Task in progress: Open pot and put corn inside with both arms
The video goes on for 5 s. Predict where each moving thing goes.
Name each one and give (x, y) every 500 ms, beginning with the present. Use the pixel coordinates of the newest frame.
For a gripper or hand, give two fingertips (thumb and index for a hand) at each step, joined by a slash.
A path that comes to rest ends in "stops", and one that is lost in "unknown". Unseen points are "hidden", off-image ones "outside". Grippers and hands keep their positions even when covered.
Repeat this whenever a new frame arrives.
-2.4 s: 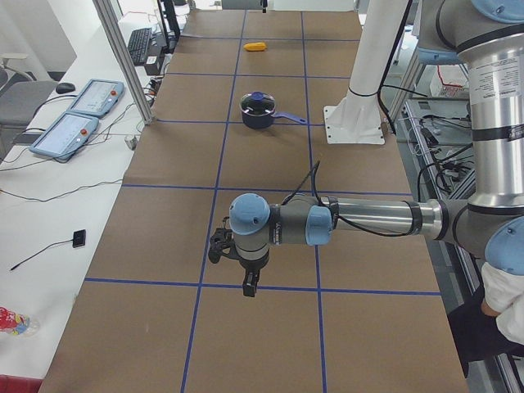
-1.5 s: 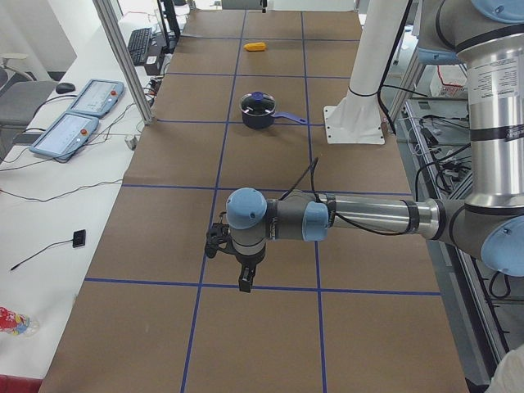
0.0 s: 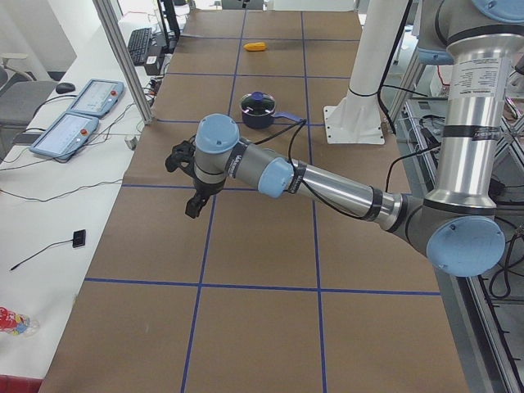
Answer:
glass lid with blue knob: (258, 103) hidden hidden hidden hidden (258, 103) (258, 103) (258, 103) (260, 108) (263, 113) (265, 127)
robot's left gripper: (197, 218)/(214, 195) (206, 170)/(219, 149) (229, 134)/(234, 117) (254, 110)/(255, 95) (257, 98)/(256, 85) (260, 98)/(257, 87) (259, 103)/(257, 92) (258, 105)/(256, 94) (258, 103)/(257, 95) (260, 100)/(260, 92) (263, 124)/(266, 115)

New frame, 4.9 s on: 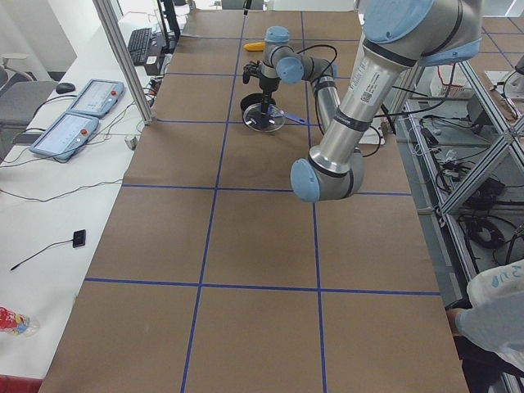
glass lid with blue knob: (264, 117) (266, 153) (267, 190) (269, 225) (268, 227) (268, 228) (268, 228) (268, 228) hidden hidden hidden
robot's left gripper: (263, 115)/(264, 106) (264, 152)/(269, 142) (262, 200)/(270, 189) (263, 226)/(271, 214) (263, 229)/(271, 217) (260, 229)/(271, 213) (249, 231)/(261, 212) (219, 251)/(234, 230) (221, 279)/(235, 253) (227, 295)/(237, 266) (227, 296)/(238, 267)
robot's right gripper: (245, 18)/(245, 11) (246, 18)/(245, 12) (246, 18)/(245, 12) (246, 18)/(245, 11) (246, 18)/(245, 11) (246, 18)/(245, 12) (246, 19)/(246, 12) (247, 19)/(246, 13) (248, 23)/(247, 17) (252, 33)/(251, 26) (253, 46)/(252, 39)

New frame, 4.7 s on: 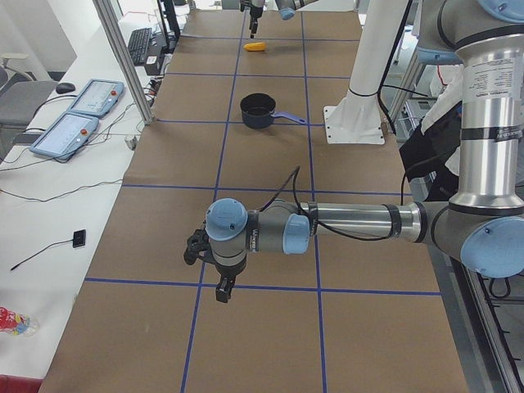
yellow corn cob: (255, 47) (255, 47) (255, 47) (253, 45) (249, 43) (245, 41) (249, 61) (254, 84) (259, 105) (260, 109) (260, 110)
bystander's hand: outside outside (409, 124)/(409, 131) (412, 127)/(412, 134) (418, 143)/(420, 151) (426, 171)/(429, 178) (429, 180)/(430, 187) (432, 186)/(431, 194) (437, 182)/(434, 190) (451, 128)/(449, 141) outside
robot's right gripper: (252, 39)/(251, 31) (254, 50)/(253, 42) (256, 53)/(255, 47) (254, 53)/(253, 49) (249, 46)/(248, 43) (244, 49)/(244, 46) (249, 77)/(250, 73) (256, 102)/(258, 97) (258, 111)/(259, 106) (259, 115)/(261, 110) (257, 115)/(260, 105)

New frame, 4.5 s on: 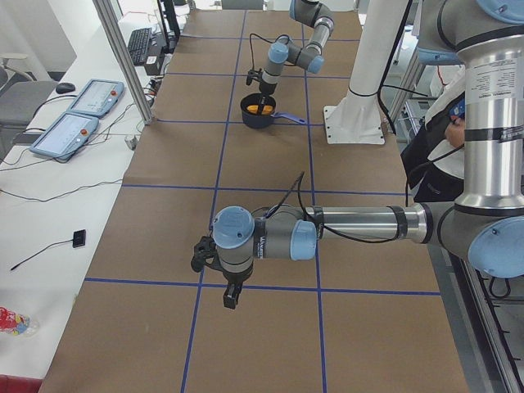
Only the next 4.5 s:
bystander's hand: (451, 128)/(449, 141) outside outside outside outside outside outside (431, 165)/(429, 174) (437, 156)/(439, 163) (443, 147)/(448, 153)
robot's left gripper: (234, 301)/(244, 272) (234, 301)/(244, 272) (234, 301)/(244, 272) (234, 301)/(244, 271) (241, 305)/(251, 275) (246, 304)/(255, 274) (249, 303)/(257, 273) stops
robot's right gripper: (259, 115)/(261, 110) (257, 115)/(260, 106) (247, 103)/(250, 93) (232, 72)/(234, 62) (232, 37)/(229, 28) (250, 16)/(246, 8) (260, 10)/(258, 3) stops

